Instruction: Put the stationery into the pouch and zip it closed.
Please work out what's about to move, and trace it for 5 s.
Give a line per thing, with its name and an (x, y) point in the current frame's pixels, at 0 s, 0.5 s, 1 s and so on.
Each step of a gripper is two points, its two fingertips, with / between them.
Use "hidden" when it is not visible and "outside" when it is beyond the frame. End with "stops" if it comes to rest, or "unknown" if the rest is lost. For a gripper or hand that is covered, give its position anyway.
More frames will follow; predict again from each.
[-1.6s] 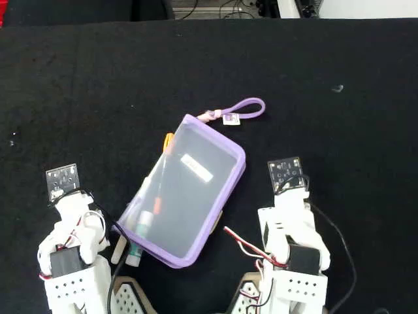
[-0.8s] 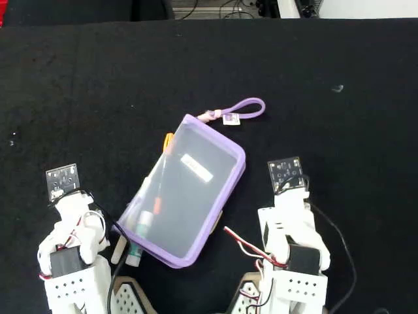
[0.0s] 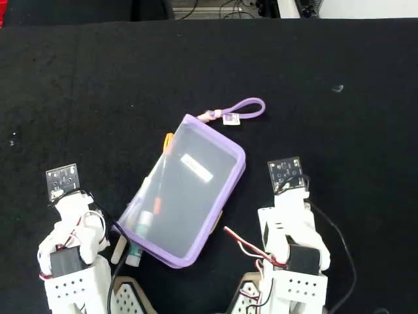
right gripper: (278, 206)/(285, 205) (278, 206)/(285, 205) (278, 206)/(285, 205) (278, 206)/(285, 205) (278, 206)/(285, 205) (278, 206)/(285, 205) (278, 206)/(285, 205) (278, 206)/(285, 205) (278, 206)/(285, 205) (278, 196)/(289, 195) (278, 180)/(297, 177)

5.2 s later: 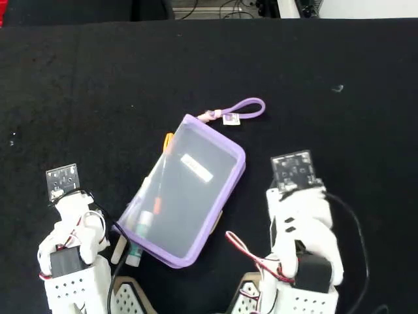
translucent purple zipper pouch: (183, 190) (183, 190) (183, 190) (183, 190) (183, 190) (183, 190) (183, 190) (182, 188) (186, 184) (193, 181) (194, 181)
right gripper: (278, 174)/(300, 170) (279, 144)/(316, 135) (270, 99)/(303, 93) (263, 102)/(292, 95) (256, 104)/(281, 97) (253, 109)/(272, 104) (255, 111)/(266, 108) (278, 112)/(286, 112) (308, 125)/(316, 127) (334, 145)/(341, 149) (316, 151)/(323, 144)

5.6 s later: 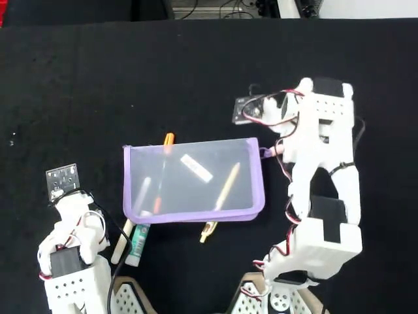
translucent purple zipper pouch: (195, 181) (195, 181) (195, 181) (199, 175) (219, 146) (238, 117) (276, 54) (275, 52) (248, 72) (229, 71) (242, 56)
right gripper: (295, 157)/(300, 137) (282, 159)/(286, 143) (286, 156)/(288, 146) (290, 138)/(292, 131) (288, 77)/(292, 71) (292, 40)/(297, 35) (310, 16)/(316, 12) (297, 19)/(303, 14) (264, 29)/(269, 25) (233, 33)/(238, 28) (248, 15)/(254, 11)

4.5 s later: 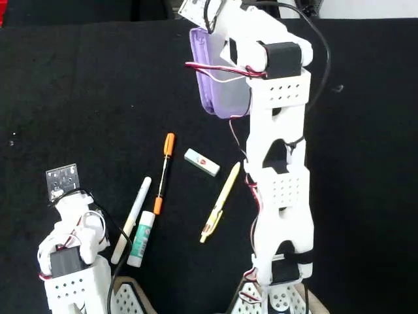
translucent purple zipper pouch: (229, 71) (242, 56) (234, 47) (269, 52) (299, 90) (310, 96) (318, 100) (298, 95) (277, 89) (234, 93) (200, 128)
right gripper: (233, 33)/(238, 28) (248, 15)/(254, 11) (252, 1)/(258, 0) (313, 5)/(320, 3) (374, 56)/(379, 54) (387, 66)/(393, 63) (392, 72)/(398, 68) (351, 53)/(356, 49) (309, 35)/(315, 30) (246, 47)/(252, 43) (200, 99)/(206, 94)

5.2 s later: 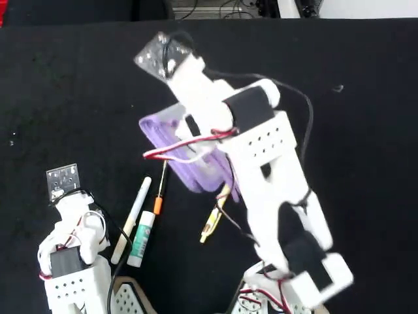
translucent purple zipper pouch: (193, 147) (220, 150) (229, 143) (231, 142) (234, 142) (233, 139) (233, 139) (232, 142) (234, 147) (237, 152) (237, 153)
left gripper: (81, 213)/(88, 211) (81, 213)/(88, 211) (117, 191)/(127, 200) (156, 180)/(174, 199) (170, 173)/(182, 183) (178, 167)/(190, 177) (177, 166)/(189, 175) (176, 169)/(187, 180) (167, 169)/(178, 184) (158, 169)/(169, 188) (94, 171)/(112, 185)
right gripper: (191, 126)/(196, 120) (207, 178)/(212, 173) (215, 172)/(220, 167) (216, 173)/(222, 168) (217, 179)/(223, 174) (217, 179)/(223, 174) (217, 179)/(223, 174) (210, 183)/(217, 177) (210, 195)/(218, 183) (209, 207)/(220, 190) (201, 215)/(213, 195)

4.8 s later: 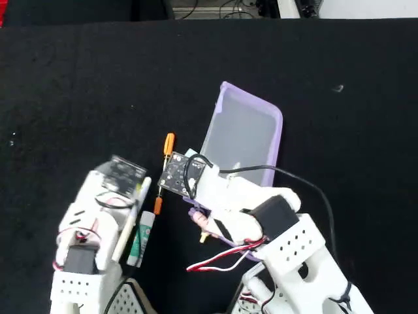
translucent purple zipper pouch: (237, 153) (237, 153) (237, 153) (243, 153) (249, 152) (252, 153) (254, 155) (252, 156) (257, 155) (262, 155) (265, 154)
left gripper: (123, 164)/(141, 181) (51, 183)/(69, 190) (52, 191)/(69, 195) (52, 191)/(69, 195) (52, 191)/(69, 195) (52, 191)/(69, 195) (58, 188)/(75, 193) (88, 178)/(110, 185) (128, 175)/(154, 189) (169, 173)/(197, 193) (193, 172)/(223, 195)
right gripper: (207, 213)/(219, 194) (191, 217)/(204, 197) (190, 215)/(202, 195) (198, 217)/(208, 200) (207, 219)/(215, 205) (212, 216)/(217, 208) (210, 211)/(215, 204) (213, 201)/(218, 195) (224, 199)/(229, 193) (234, 196)/(239, 191) (240, 195)/(246, 190)

